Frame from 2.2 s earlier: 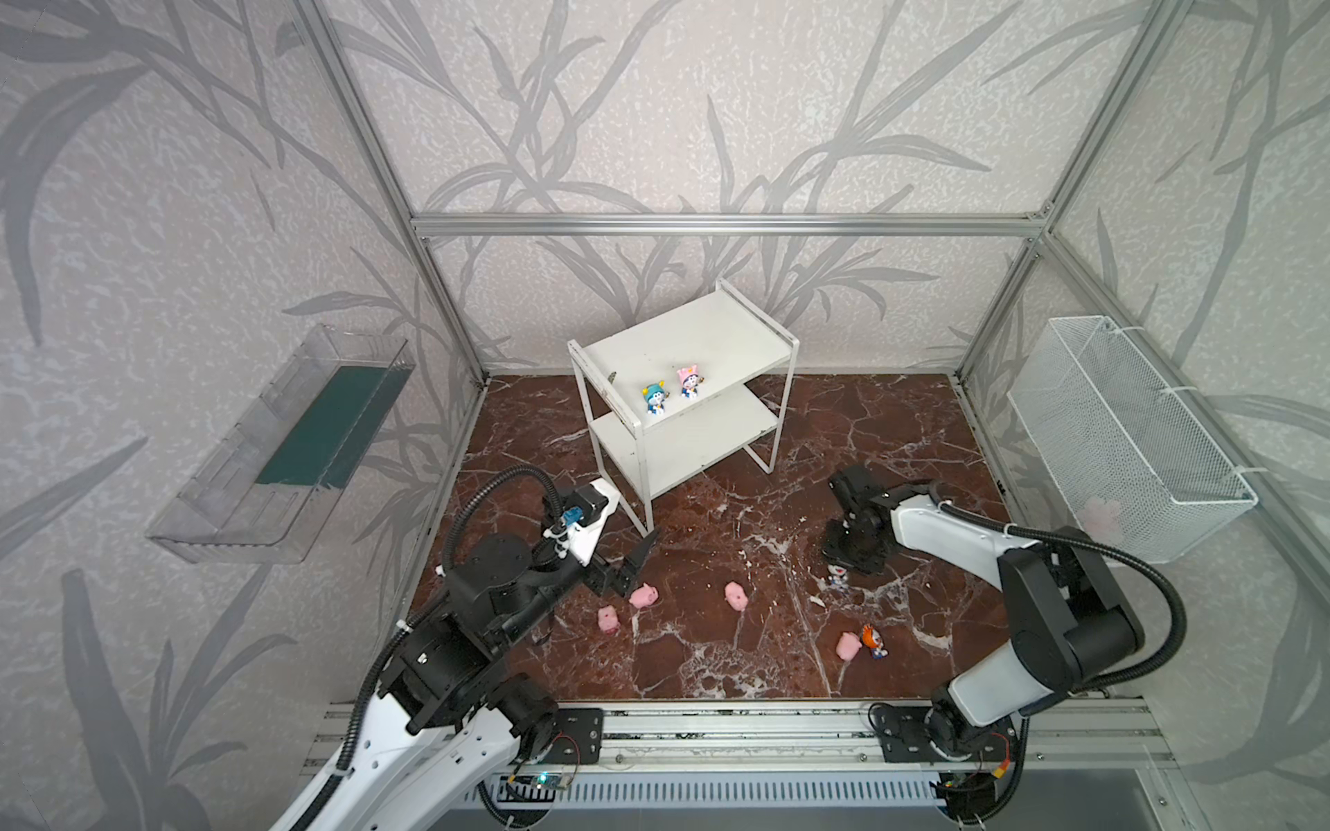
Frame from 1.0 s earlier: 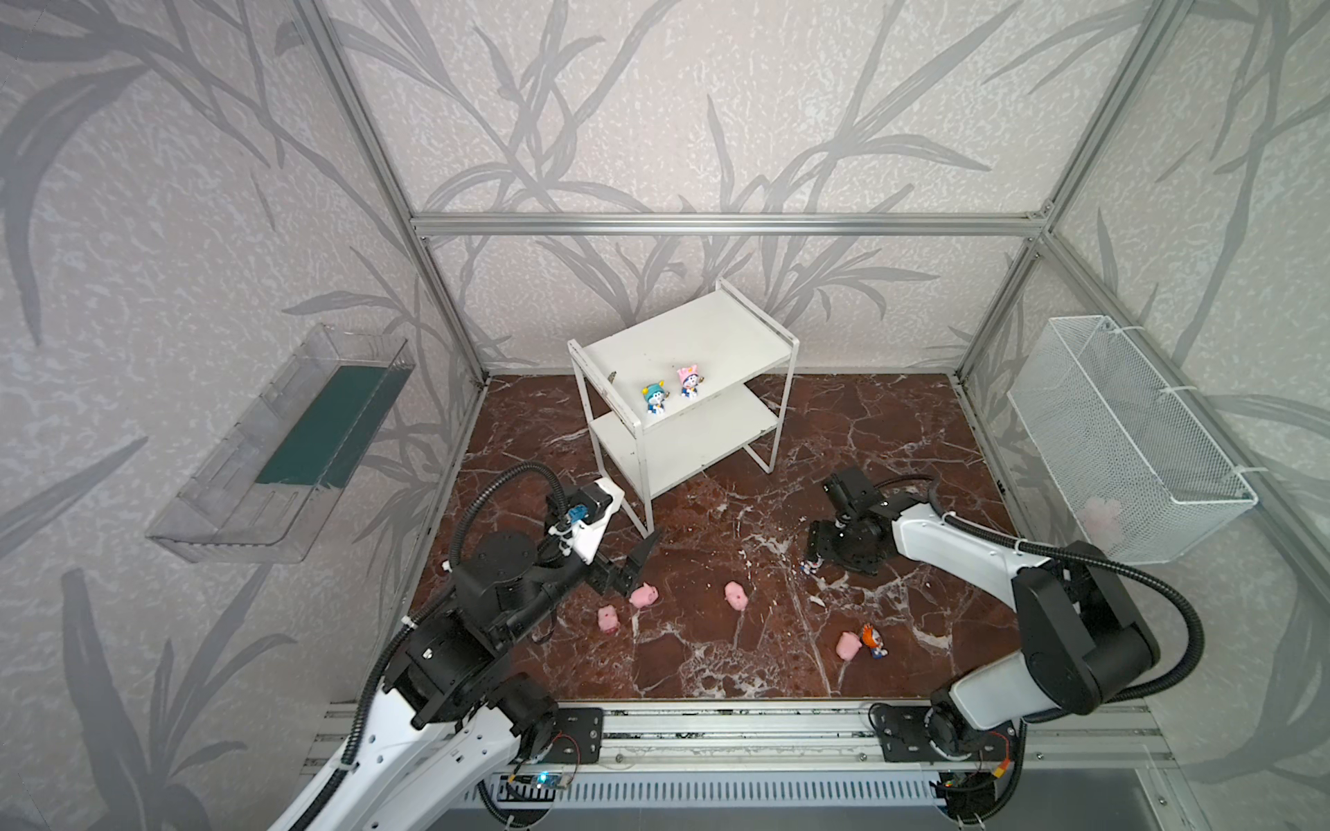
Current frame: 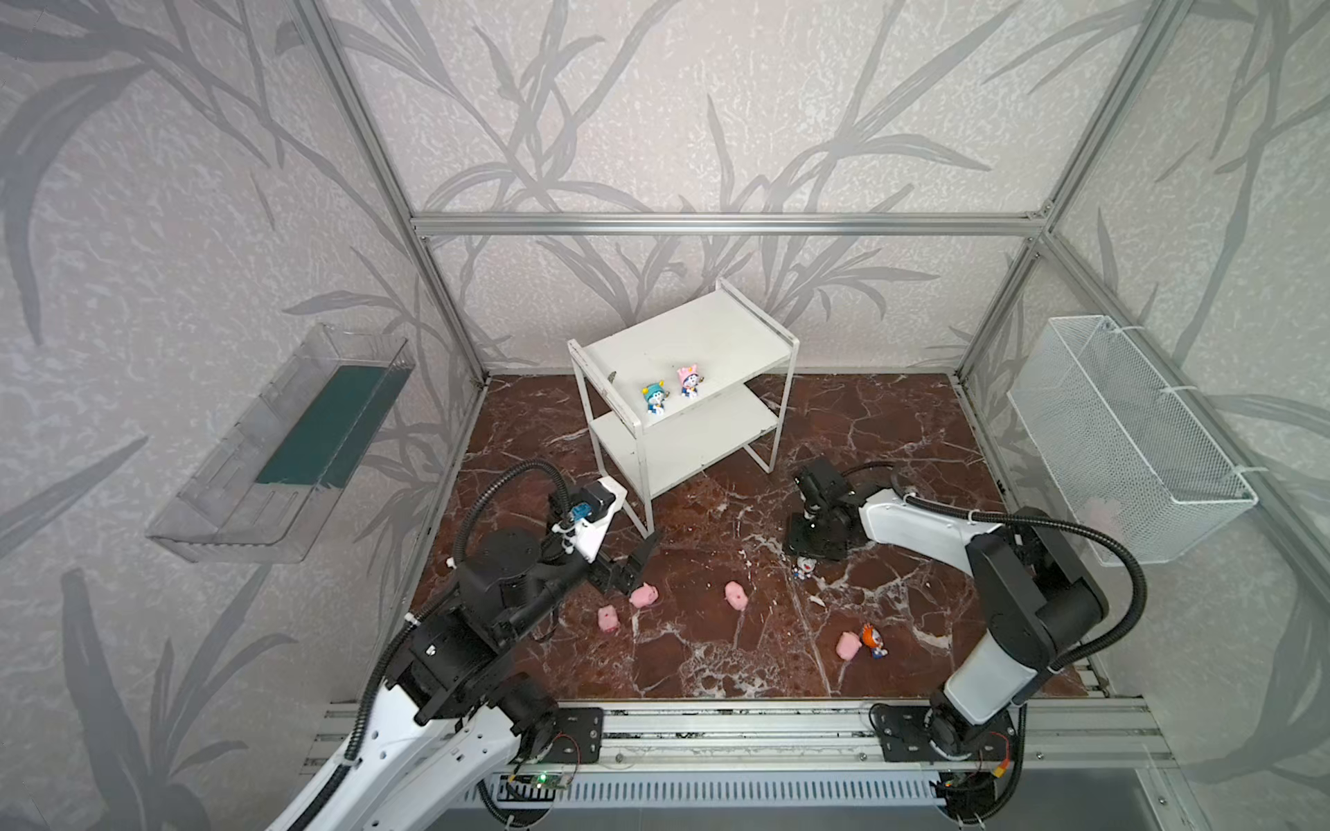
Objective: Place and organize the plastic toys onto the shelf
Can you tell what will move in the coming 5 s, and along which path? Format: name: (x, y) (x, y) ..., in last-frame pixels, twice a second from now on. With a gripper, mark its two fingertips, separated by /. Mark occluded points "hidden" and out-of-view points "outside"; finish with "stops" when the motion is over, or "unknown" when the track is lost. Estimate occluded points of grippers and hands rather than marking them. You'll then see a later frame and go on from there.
white cat figurine: (804, 565) (802, 569) (800, 573) (801, 576) (802, 579) (802, 580) (802, 580) (800, 558) (796, 505) (785, 436) (764, 382)
robot's right gripper: (782, 549)/(806, 553) (774, 541)/(802, 544) (802, 557)/(826, 561) (797, 557)/(821, 561) (791, 562)/(815, 566) (790, 565)/(813, 568) (790, 571)/(811, 573) (794, 573)/(809, 575) (797, 521)/(811, 519) (783, 414)/(798, 405) (746, 369)/(759, 356)

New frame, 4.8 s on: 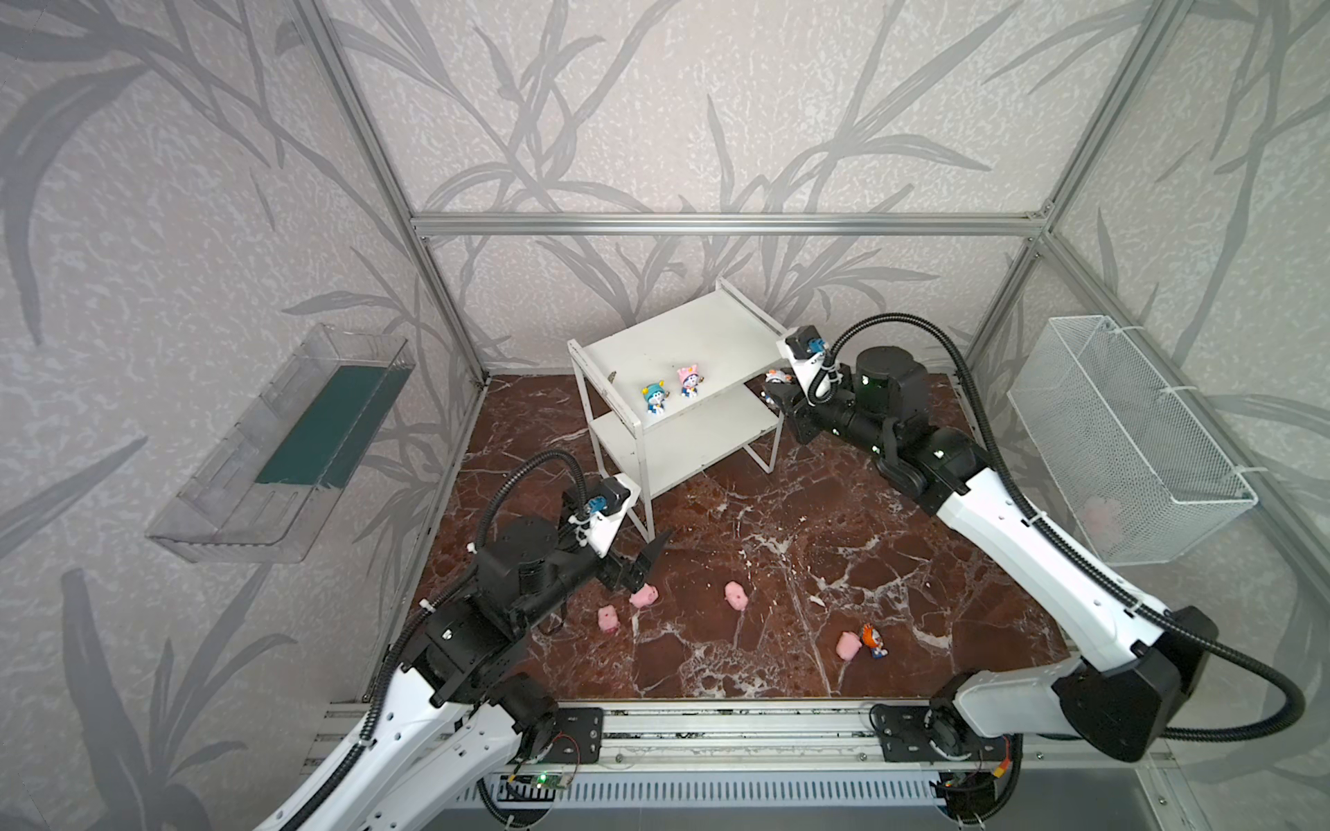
white cat figurine: (775, 386) (748, 375) (730, 367) stops
orange-headed figurine: (873, 640) (873, 640) (873, 640) (873, 640) (873, 640) (873, 640) (873, 640) (873, 640) (873, 640) (873, 640) (849, 607)
robot's right gripper: (763, 386)/(777, 374) (727, 363)/(738, 349) (719, 369)/(728, 353) (714, 368)/(722, 353) (715, 372)/(728, 349) (734, 378)/(750, 352) (773, 431)/(803, 392) (814, 555)/(861, 545) (855, 619)/(894, 626) (858, 635)/(885, 641) (847, 613)/(862, 615)

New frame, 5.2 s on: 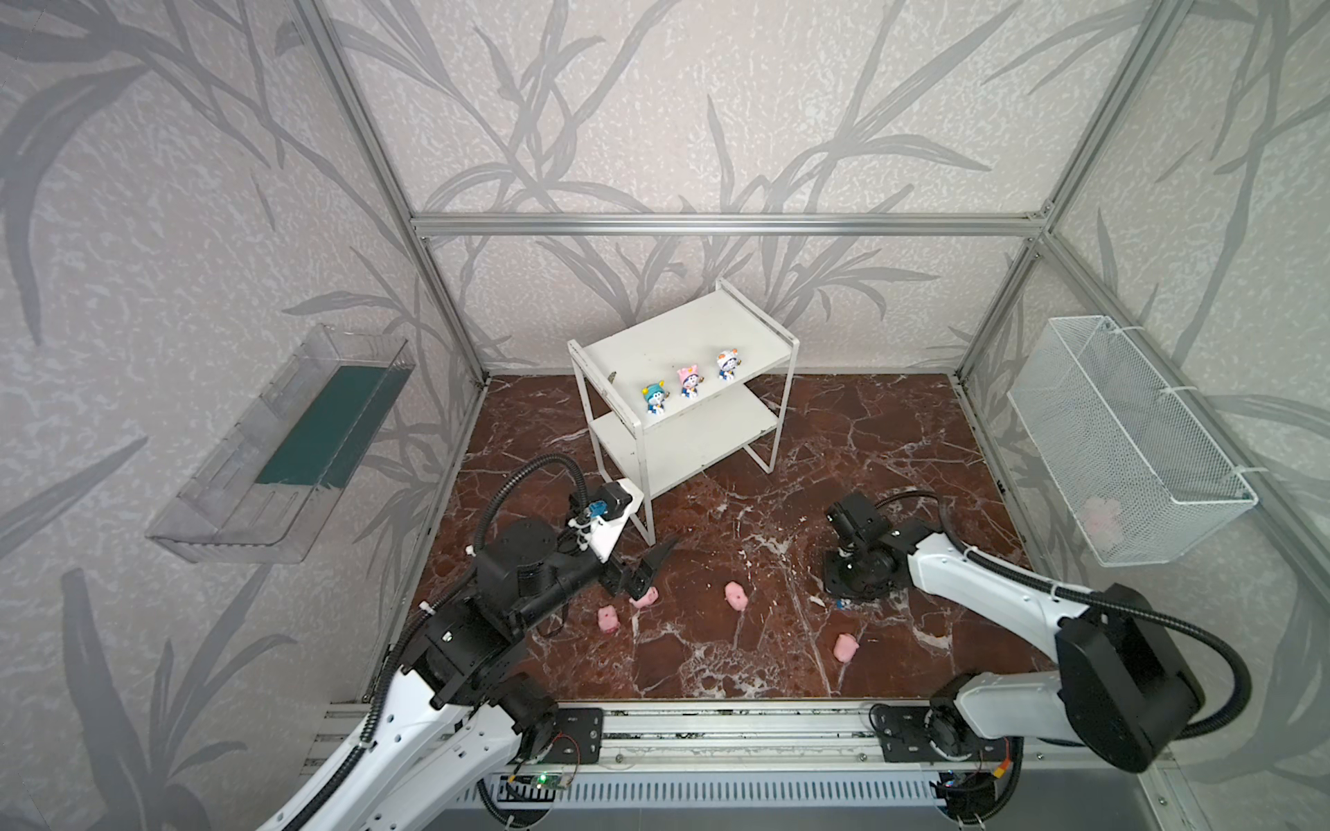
orange-headed figurine: (839, 594) (811, 578) (808, 578) (808, 578) (809, 577) (811, 575) hidden hidden hidden hidden hidden
robot's right gripper: (825, 588)/(839, 589) (795, 566)/(818, 571) (789, 553)/(824, 555) (781, 565)/(816, 556) (804, 572)/(828, 572) (805, 571)/(828, 571) (801, 578)/(825, 576) (789, 584)/(813, 581) stops

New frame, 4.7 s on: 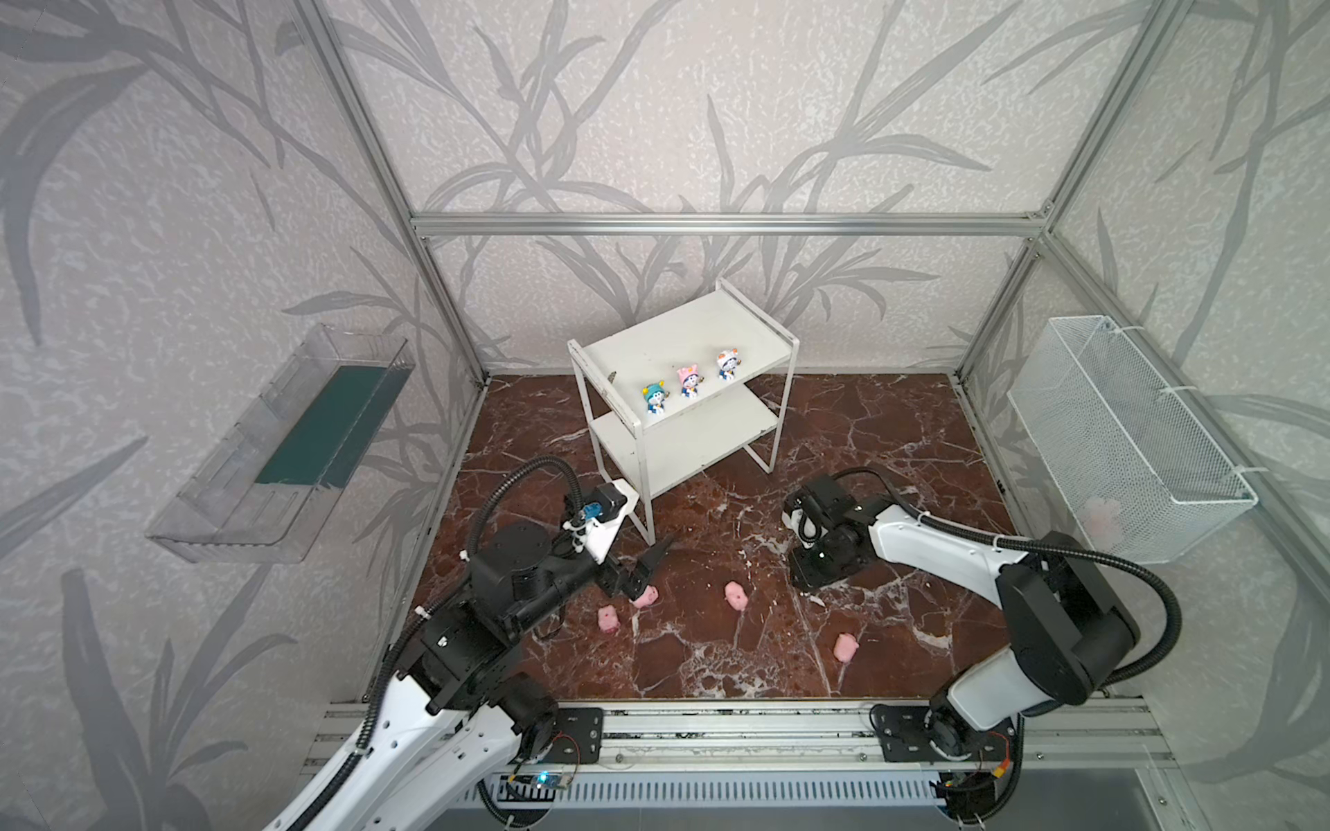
orange-headed figurine: hidden hidden hidden hidden (758, 499) (763, 434) (768, 360) (758, 361) (765, 353) (763, 344) (762, 341)
robot's left gripper: (626, 489)/(674, 537) (650, 511)/(687, 568) (680, 538)/(704, 597) (683, 541)/(707, 600) (648, 500)/(689, 551) (634, 460)/(684, 511) (631, 465)/(679, 519) stops
robot's right gripper: (791, 584)/(811, 576) (791, 583)/(806, 577) (792, 583)/(804, 578) (789, 577)/(801, 571) (757, 523)/(767, 515) (769, 396)/(779, 387) (758, 359)/(767, 351) (751, 362)/(761, 354) (758, 352)/(768, 345) (760, 331)/(769, 324) (754, 340)/(763, 335)

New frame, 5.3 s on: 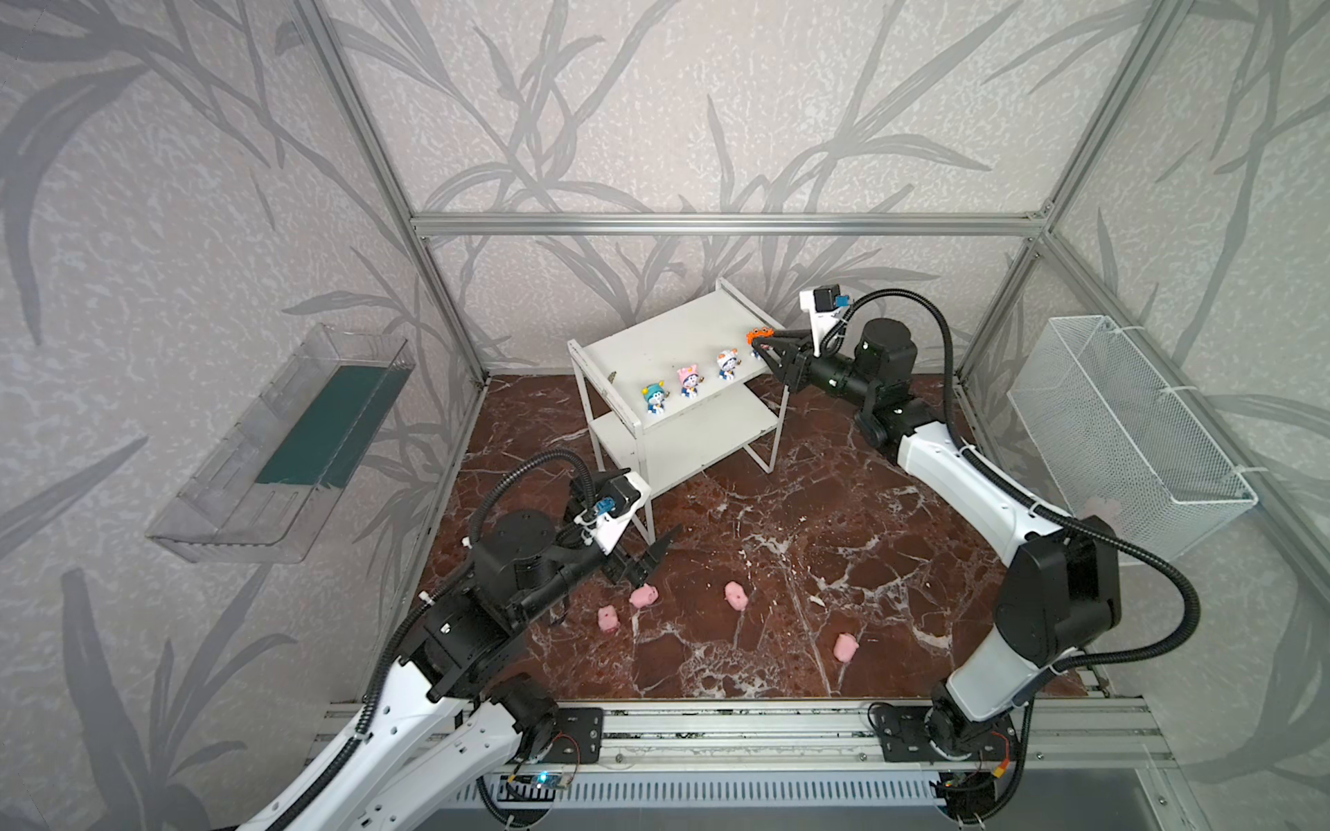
robot's right gripper: (754, 340)/(763, 335) (754, 342)/(766, 336) (769, 338)/(783, 330) (778, 340)/(783, 336) (773, 349)/(776, 347) (773, 352)/(777, 350) (773, 351)/(777, 348) (773, 348)/(778, 346) (774, 344)/(780, 341) (785, 444)/(810, 430) (823, 620)/(862, 614)

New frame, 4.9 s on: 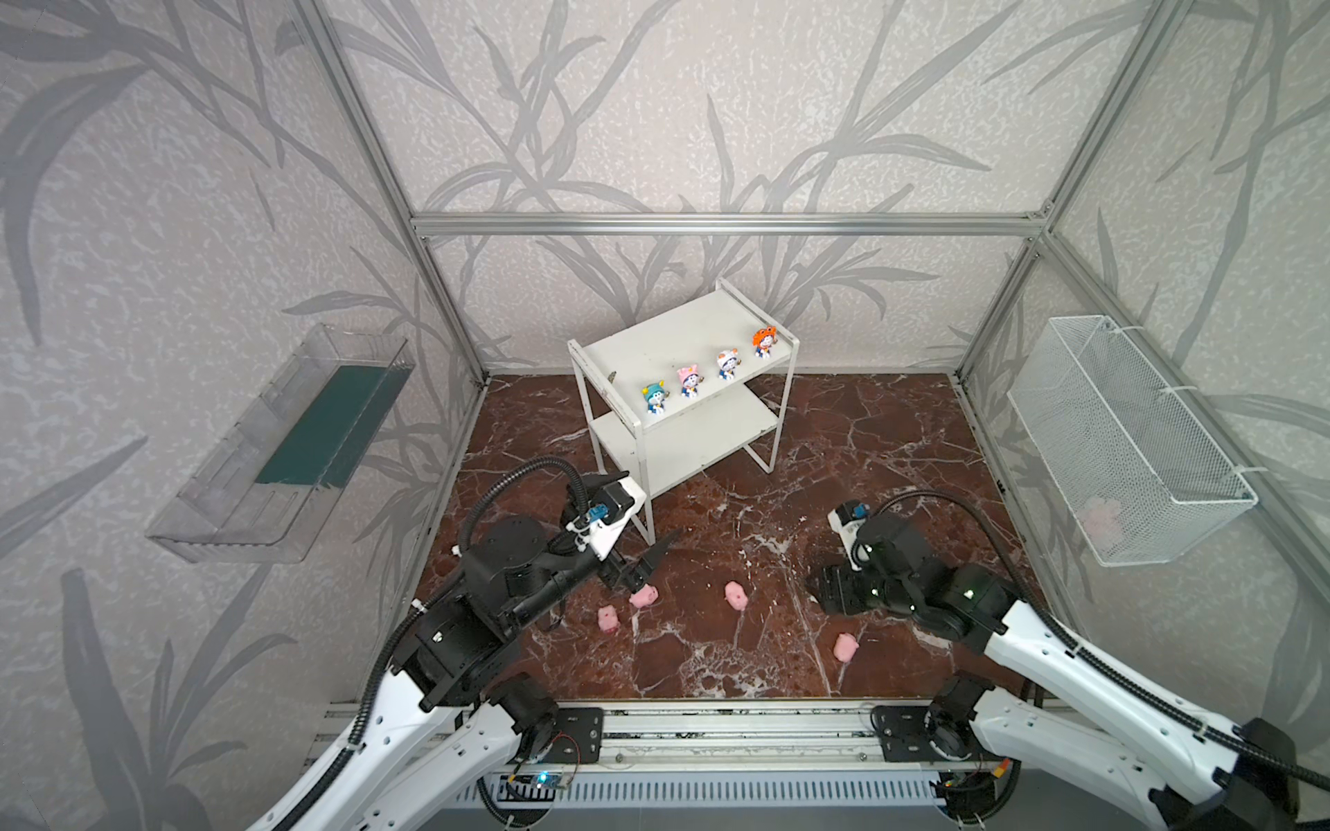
pink toy pig: (846, 648) hidden hidden hidden hidden hidden (796, 602) (796, 602) (788, 616) stops
robot's right gripper: (805, 583)/(841, 574) (835, 642)/(874, 644) (828, 639)/(840, 639) (772, 593)/(789, 589) (772, 596)/(786, 591) (780, 592)/(782, 591) (781, 593)/(806, 589) (806, 580)/(808, 580) (791, 603)/(792, 603) (781, 640)/(782, 639) (796, 631)/(797, 630)

